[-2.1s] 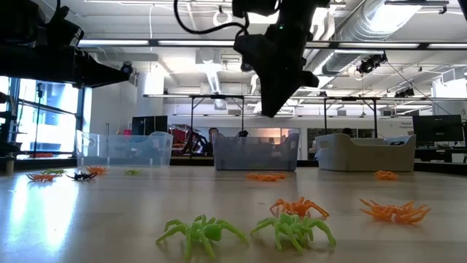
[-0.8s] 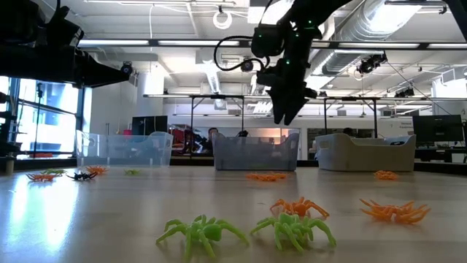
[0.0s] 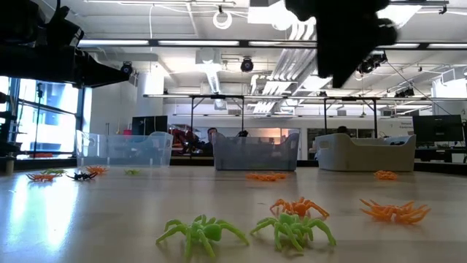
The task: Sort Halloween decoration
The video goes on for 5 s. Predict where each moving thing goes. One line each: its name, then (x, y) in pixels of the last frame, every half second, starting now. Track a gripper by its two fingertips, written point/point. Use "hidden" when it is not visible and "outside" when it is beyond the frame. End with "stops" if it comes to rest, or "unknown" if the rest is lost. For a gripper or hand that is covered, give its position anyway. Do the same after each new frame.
robot's right gripper: (324, 81)/(338, 89) outside outside outside outside outside outside (421, 103)/(421, 103) (293, 116)/(293, 116) (278, 120)/(278, 120) (280, 136)/(280, 136)

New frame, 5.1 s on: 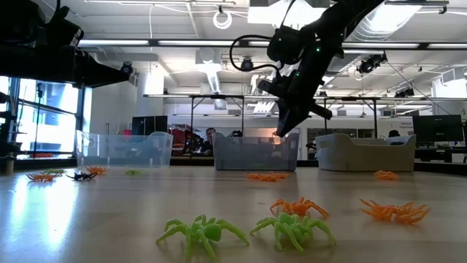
green toy spider: (293, 232) (293, 232) (293, 232) (293, 232) (292, 233) (290, 235) (297, 234) (310, 231) (324, 199) (301, 95) (275, 69)
robot's right gripper: (279, 135)/(279, 136) (270, 130)/(278, 133) (285, 68)/(295, 73) (335, 76)/(359, 97) (305, 181)/(345, 197) (293, 235)/(328, 235) outside/(335, 262) outside (346, 219)/(346, 219) (314, 65)/(314, 65) (258, 78)/(258, 78)

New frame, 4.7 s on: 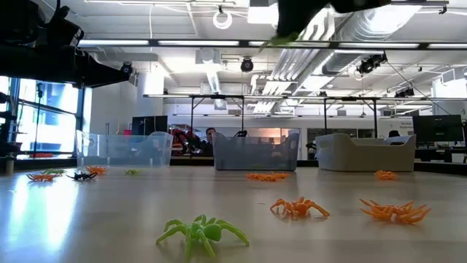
green toy spider: (281, 40) (271, 89) (261, 137) (255, 167) (255, 167) hidden hidden hidden hidden (255, 167) (255, 167)
green toy spider: (202, 235) (202, 235) (202, 235) (202, 235) (202, 235) (202, 235) (198, 237) (196, 238) (195, 232) (214, 164) (176, 188)
robot's right gripper: (285, 45)/(285, 45) (254, 94)/(254, 94) (258, 104)/(259, 104) (253, 104)/(264, 104) (233, 81)/(248, 86) (226, 162)/(265, 174) (196, 216)/(249, 227) (208, 257)/(251, 258) (235, 256)/(240, 256) (265, 135)/(268, 136) (255, 52)/(258, 53)

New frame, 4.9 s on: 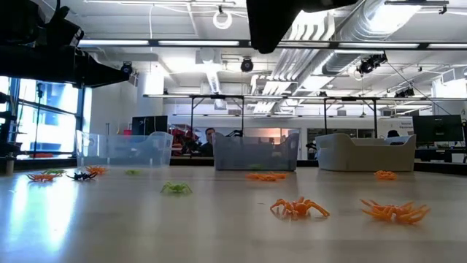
green toy spider: (176, 188) (176, 188) (176, 188) (178, 188) (175, 188) (172, 188) (176, 190) (181, 185) (207, 160) (232, 136) (257, 124)
robot's right gripper: (266, 51)/(269, 53) (177, 123)/(189, 126) (168, 185)/(196, 186) (172, 202)/(196, 201) (191, 203)/(192, 203) (190, 195)/(190, 195) (190, 188)/(190, 188) (192, 174)/(193, 174) (209, 72)/(209, 72) (243, 96)/(243, 96) (257, 116)/(257, 116)

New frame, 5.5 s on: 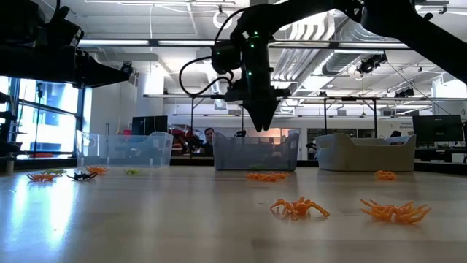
robot's right gripper: (260, 131)/(266, 129) (259, 92)/(266, 92) (272, 54)/(283, 56) outside outside outside outside outside outside outside (416, 121)/(416, 121)

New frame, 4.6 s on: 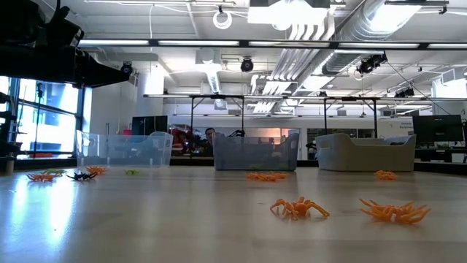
robot's right gripper: outside (376, 124)/(376, 124) (274, 120)/(274, 120) (277, 127)/(277, 127) (270, 134)/(270, 134) (265, 141)/(266, 141) (264, 138)/(270, 137) (289, 75)/(297, 75) (429, 102)/(450, 100) outside (370, 192)/(391, 192)

